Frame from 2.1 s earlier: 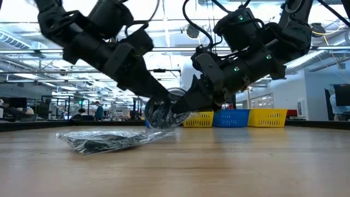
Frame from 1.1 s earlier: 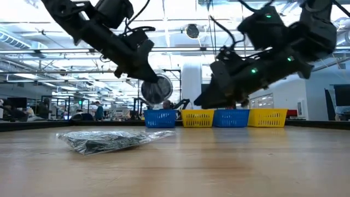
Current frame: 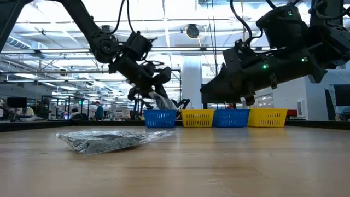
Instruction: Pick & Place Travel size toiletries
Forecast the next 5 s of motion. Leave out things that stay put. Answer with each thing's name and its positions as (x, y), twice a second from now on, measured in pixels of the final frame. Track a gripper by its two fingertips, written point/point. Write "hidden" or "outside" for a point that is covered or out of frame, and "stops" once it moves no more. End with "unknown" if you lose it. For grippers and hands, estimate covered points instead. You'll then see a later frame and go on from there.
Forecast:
round black item in clear wrapper: (163, 103) (160, 105) (161, 106) (166, 108) (168, 112) hidden hidden hidden hidden hidden hidden
robot's left gripper: (164, 99)/(168, 97) (156, 102)/(166, 97) (152, 103)/(154, 103) (160, 95)/(160, 95) (163, 108)/(165, 106) (154, 100)/(163, 96) (163, 88)/(164, 88) (169, 110)/(169, 110) (170, 104)/(170, 104) (138, 77)/(138, 76) outside
robot's right gripper: (202, 91)/(208, 96) (202, 90)/(208, 95) (202, 91)/(208, 95) (202, 91)/(208, 96) (202, 89)/(207, 94) (202, 89)/(207, 94) (201, 87)/(207, 93) (201, 86)/(206, 91) (201, 86)/(206, 91) (199, 88)/(204, 94) (198, 83)/(203, 89)

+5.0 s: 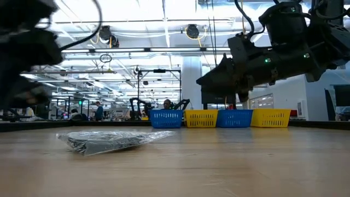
small white toiletry packet: hidden hidden hidden (92, 102) (143, 100) (155, 115) (163, 122) (194, 107) (230, 83) hidden hidden
robot's left gripper: outside outside outside (112, 96)/(110, 96) (150, 117)/(150, 118) (159, 126)/(159, 127) (161, 123)/(160, 126) (130, 130)/(132, 136) (125, 126)/(130, 132) stops
robot's right gripper: (198, 83)/(203, 89) (196, 70)/(200, 78) (196, 71)/(200, 78) (181, 72)/(183, 78) (176, 91)/(181, 96) (165, 114)/(170, 115) (169, 119)/(170, 119) (208, 93)/(210, 93) (235, 82)/(238, 80) (234, 107)/(237, 106) (233, 108)/(239, 106)

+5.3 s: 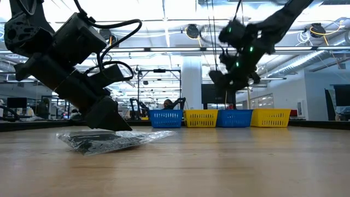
oval black item in clear wrapper: (109, 141) (109, 141) (109, 141) (117, 142) (132, 140) (138, 132) (140, 118) (153, 131) (154, 129) (156, 123) (158, 117)
robot's left gripper: (126, 126)/(130, 132) (127, 129)/(129, 135) (115, 138)/(106, 143) (102, 136)/(82, 132) (128, 138)/(117, 135) (139, 120)/(132, 118) (127, 84)/(112, 86) (137, 113)/(132, 124) (141, 137)/(135, 143) (141, 127)/(141, 128) (145, 100)/(145, 100)
robot's right gripper: (220, 93)/(228, 92) (191, 87)/(195, 90) (168, 108)/(161, 108) (179, 121)/(152, 103) (185, 158)/(157, 133) (162, 148)/(161, 146) (157, 103)/(157, 103) (158, 99)/(158, 99) (157, 95)/(157, 95) (170, 110)/(166, 110) (173, 120)/(169, 105)

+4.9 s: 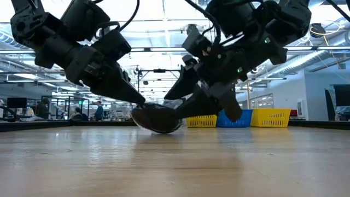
oval black item in clear wrapper: (158, 117) (160, 115) (163, 89) (165, 94) (168, 99) (171, 103) (169, 104) (166, 107) (166, 110) stops
robot's left gripper: (144, 101)/(144, 101) (150, 94)/(149, 94) (124, 96)/(123, 97) (118, 103)/(120, 104) (116, 110)/(118, 112) stops
robot's right gripper: (173, 116)/(167, 101) (170, 112)/(170, 109) (171, 87)/(172, 87) (171, 86)/(172, 87) (171, 95)/(173, 97) (168, 97)/(177, 101) (177, 96)/(180, 97) (171, 91)/(171, 91) (172, 102)/(176, 104) (173, 86)/(178, 89) (173, 82)/(174, 82)

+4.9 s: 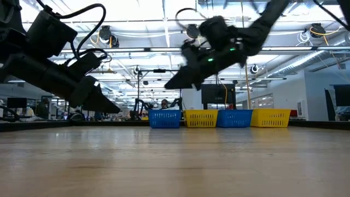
robot's left gripper: (117, 110)/(120, 111) (117, 109)/(121, 110) (123, 102)/(127, 100) (131, 71)/(133, 66) (119, 62)/(121, 56) (104, 54)/(104, 50) (86, 52)/(86, 51) (83, 52)/(82, 51) (83, 52)/(82, 51) (82, 49)/(81, 48) (82, 48)/(82, 48)
robot's right gripper: (166, 87)/(166, 87) (227, 52)/(227, 52) (259, 49)/(259, 49) (276, 52)/(276, 52) (281, 55)/(281, 55) (284, 60)/(284, 60) stops

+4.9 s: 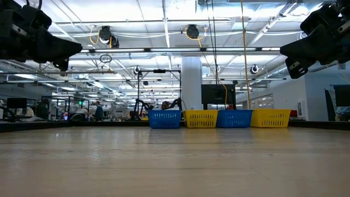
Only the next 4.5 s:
robot's right gripper: (284, 59)/(283, 59) (284, 59)/(283, 59) (284, 59)/(283, 59) (284, 57)/(284, 57) (282, 47)/(282, 48) (278, 55)/(278, 55) (277, 51)/(277, 51) stops

